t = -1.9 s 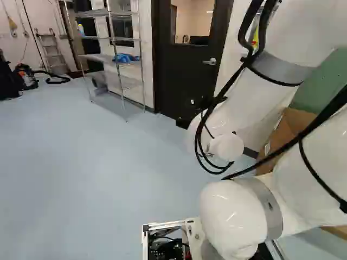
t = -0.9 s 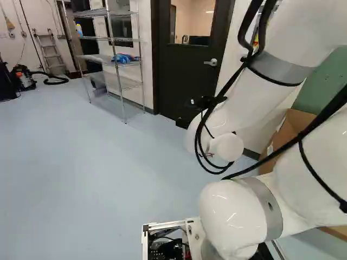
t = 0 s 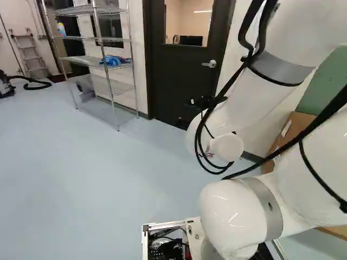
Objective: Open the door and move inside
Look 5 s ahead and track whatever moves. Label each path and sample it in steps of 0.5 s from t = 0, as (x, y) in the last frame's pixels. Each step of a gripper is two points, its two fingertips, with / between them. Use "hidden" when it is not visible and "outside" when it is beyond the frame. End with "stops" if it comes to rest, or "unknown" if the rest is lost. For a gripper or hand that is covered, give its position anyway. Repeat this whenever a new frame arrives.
black door with window: (184, 60) (171, 63) (162, 66) (165, 68) (163, 71) (151, 74) (140, 77) (127, 80) (117, 83) (119, 83) (121, 84)

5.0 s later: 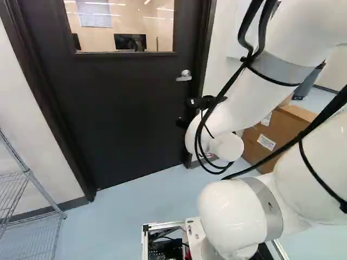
robot's right gripper: (180, 118)/(203, 117) (179, 113)/(203, 112) (179, 105)/(202, 104) (178, 97)/(201, 96) (174, 89)/(196, 87) (170, 81)/(192, 78) (168, 78)/(188, 75) (164, 76)/(184, 73) (160, 75)/(179, 72) (159, 80)/(178, 77) (160, 85)/(178, 82)

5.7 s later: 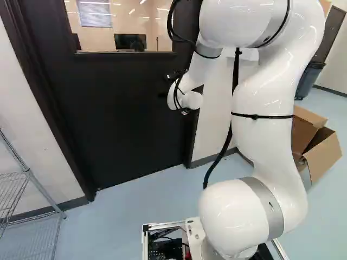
black door with window: (121, 84) (121, 84) (120, 83) (120, 83) (119, 82) (117, 81) (114, 80) stops
robot's right gripper: (160, 92)/(178, 89) (161, 97)/(178, 93) (161, 96)/(178, 92) (161, 94)/(177, 90) (161, 92)/(176, 89) (158, 90)/(173, 87) (155, 89)/(169, 85) (155, 90)/(169, 86) (151, 91)/(167, 88) (146, 93)/(161, 89) (140, 93)/(156, 89)

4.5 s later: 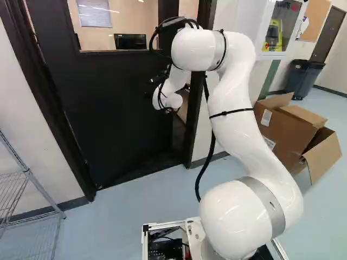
robot's right gripper: (146, 93)/(161, 89) (140, 93)/(156, 89) (137, 92)/(152, 87) (134, 91)/(150, 86) (134, 91)/(149, 86) (134, 92)/(149, 87) (136, 94)/(152, 89) (140, 95)/(157, 91) (146, 97)/(163, 93) (152, 99)/(170, 95) (158, 101)/(176, 98)

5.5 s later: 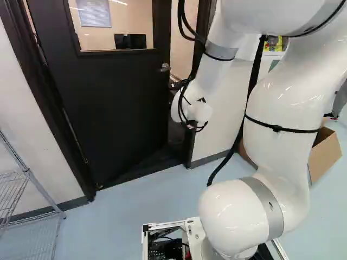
black door with window: (110, 77) (110, 77) (110, 77) (110, 77) (110, 77) (114, 77) (120, 78) (133, 78) (142, 80) (140, 83) (138, 87)
robot's right gripper: (164, 103)/(183, 100) (172, 106)/(192, 103) (180, 108)/(201, 106) (183, 109)/(205, 108) stops

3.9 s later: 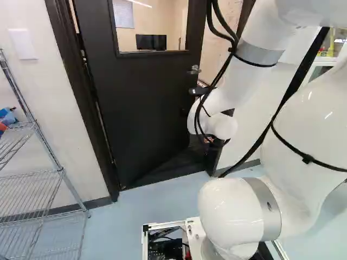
black door with window: (143, 79) (141, 83) (138, 86) (138, 90) (141, 93) (142, 94) (142, 94) (142, 94) (141, 94) (139, 93) (136, 92)
robot's right gripper: (183, 109)/(205, 108) (183, 109)/(205, 108) (183, 109)/(205, 108) (183, 109)/(205, 108) (183, 109)/(205, 108) (183, 109)/(205, 108) (181, 109)/(202, 108) (175, 108)/(196, 106) (170, 107)/(190, 105) (166, 105)/(187, 104) (162, 105)/(182, 104)

